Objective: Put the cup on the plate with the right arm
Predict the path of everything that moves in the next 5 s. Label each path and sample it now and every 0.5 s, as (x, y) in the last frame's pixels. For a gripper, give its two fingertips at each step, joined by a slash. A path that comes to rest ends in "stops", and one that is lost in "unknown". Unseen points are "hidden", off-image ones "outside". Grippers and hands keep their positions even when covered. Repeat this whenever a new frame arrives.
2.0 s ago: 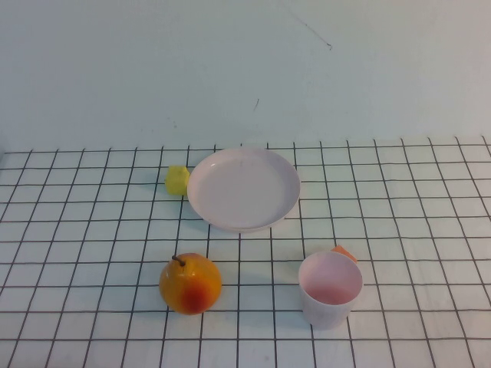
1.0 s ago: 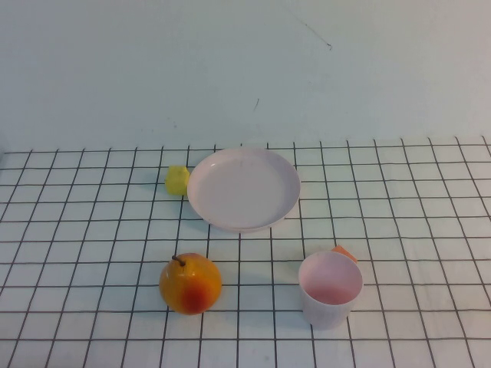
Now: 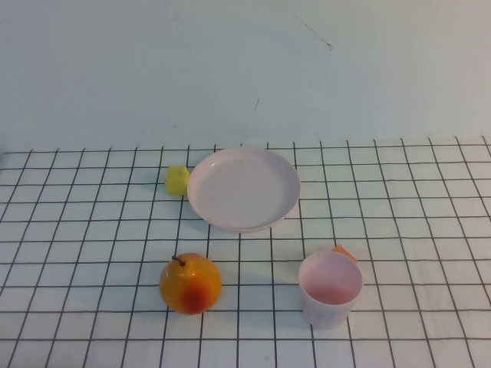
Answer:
pink cup: (331, 290) (331, 290) (331, 290) (331, 290) (331, 290) (331, 290) (331, 290) (331, 290) (331, 290) (326, 279) (302, 223)
robot's right gripper: outside outside outside outside outside outside (324, 110)/(324, 110) (294, 116)/(294, 116) (346, 186)/(359, 166) (337, 237)/(352, 218) (336, 284)/(340, 278)

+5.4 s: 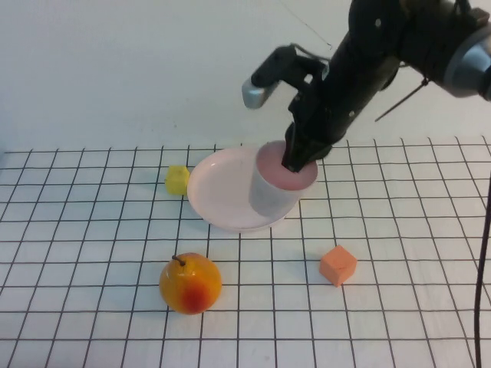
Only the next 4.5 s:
pink cup: (282, 179) (272, 172) (261, 166) (252, 169) stops
robot's right gripper: (291, 168)/(291, 167) (275, 168)/(275, 167) (268, 154)/(269, 153) (258, 162)/(266, 152) (291, 37)/(301, 23) outside outside outside outside outside

